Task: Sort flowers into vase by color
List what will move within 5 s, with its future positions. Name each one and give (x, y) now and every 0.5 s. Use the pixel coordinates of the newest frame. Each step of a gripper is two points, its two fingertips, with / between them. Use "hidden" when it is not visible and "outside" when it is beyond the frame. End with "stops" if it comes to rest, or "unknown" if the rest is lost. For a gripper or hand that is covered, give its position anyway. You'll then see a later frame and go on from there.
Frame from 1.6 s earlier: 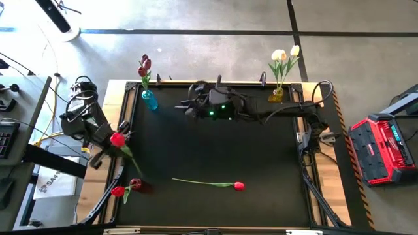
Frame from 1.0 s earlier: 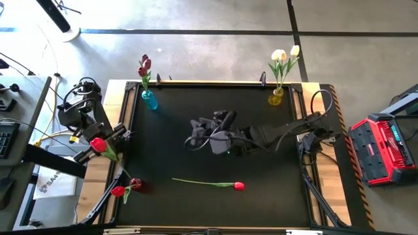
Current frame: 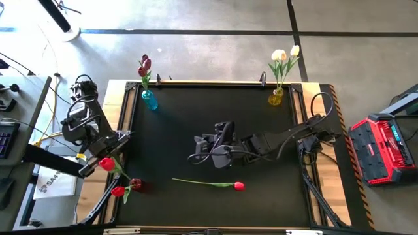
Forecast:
red tulip: (117, 170) (124, 174) (132, 178) (133, 172) stops
red tulip: (217, 184) (217, 184) (217, 184) (217, 184) (217, 184) (217, 184) (215, 184) (212, 182) (208, 181) (199, 172) (186, 162)
left gripper: (118, 172)/(120, 170) (118, 172)/(123, 167) (118, 173)/(126, 165) (118, 151)/(126, 142) (129, 144)/(136, 134) (135, 145)/(140, 133) (143, 147)/(147, 134) (153, 149)/(159, 136) (164, 152)/(171, 139) (171, 151)/(177, 139) (172, 150)/(177, 140)
right gripper: (197, 151)/(198, 141) (197, 157)/(198, 147) (198, 164)/(199, 153) (202, 181)/(201, 170) (208, 187)/(206, 176) (216, 189)/(214, 178) (219, 188)/(218, 179) (215, 186)/(215, 180) (211, 184)/(212, 181) (200, 174)/(202, 172) (189, 169)/(191, 167)

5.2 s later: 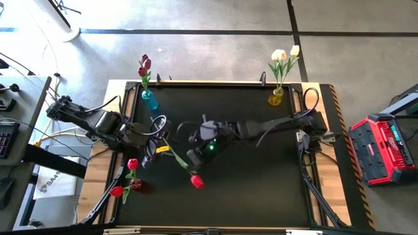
red tulip: (181, 161) (176, 150) (175, 149) (175, 148) (174, 141) (158, 123) (138, 133) (122, 144) (115, 149) (111, 156) (115, 162)
left gripper: (171, 151)/(177, 141) (172, 150)/(179, 140) (172, 148)/(177, 142) (172, 146)/(175, 144) (164, 141)/(165, 138) (155, 129)/(155, 127) (138, 141)/(139, 139) (124, 152)/(126, 150) (119, 158)/(121, 156) (116, 163)/(119, 162) (117, 167)/(120, 166)
right gripper: (187, 170)/(189, 168) (181, 159)/(183, 157) (181, 158)/(183, 155) (180, 157)/(182, 154) (184, 146)/(180, 138) (195, 122)/(199, 117) (198, 123)/(203, 119) (200, 125)/(206, 121) (201, 124)/(207, 121) stops

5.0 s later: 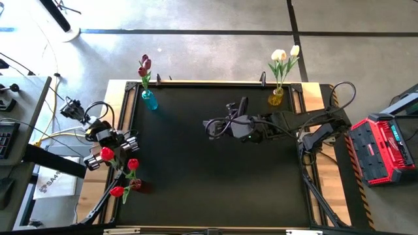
red tulip: (115, 163) (119, 164) (124, 166) (128, 168) (131, 176) (128, 181) (128, 184) stops
left gripper: (118, 168)/(120, 166) (119, 169)/(121, 168) (120, 170)/(123, 169) (121, 172)/(124, 170) (118, 178)/(132, 170) (111, 178)/(128, 172) (110, 170)/(125, 162) (130, 155)/(142, 143) (137, 137)/(143, 125) (138, 134)/(143, 124) (154, 132)/(156, 124)
right gripper: (202, 123)/(209, 120) (202, 123)/(208, 120) (202, 124)/(208, 121) (201, 124)/(207, 121) (201, 125)/(207, 122) (201, 126)/(207, 123) (201, 126)/(207, 123) (203, 127)/(209, 124) (206, 132)/(210, 128) (208, 127)/(210, 123) (206, 123)/(207, 121)

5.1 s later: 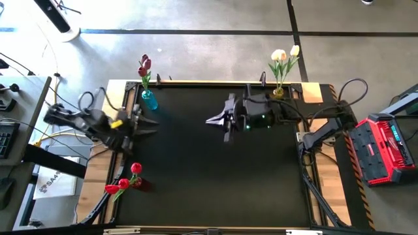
left gripper: (157, 131)/(159, 123) (162, 126)/(163, 121) (167, 122)/(167, 118) (171, 117)/(171, 115) (167, 120)/(167, 118) (163, 123)/(163, 121) (163, 126)/(163, 124) (165, 133)/(165, 131) stops
right gripper: (205, 123)/(206, 121) (221, 122)/(221, 120) (237, 121)/(237, 119) (253, 121)/(253, 119) (255, 124)/(255, 122) (259, 127)/(259, 125) (263, 131)/(263, 129) (266, 134)/(266, 133) stops

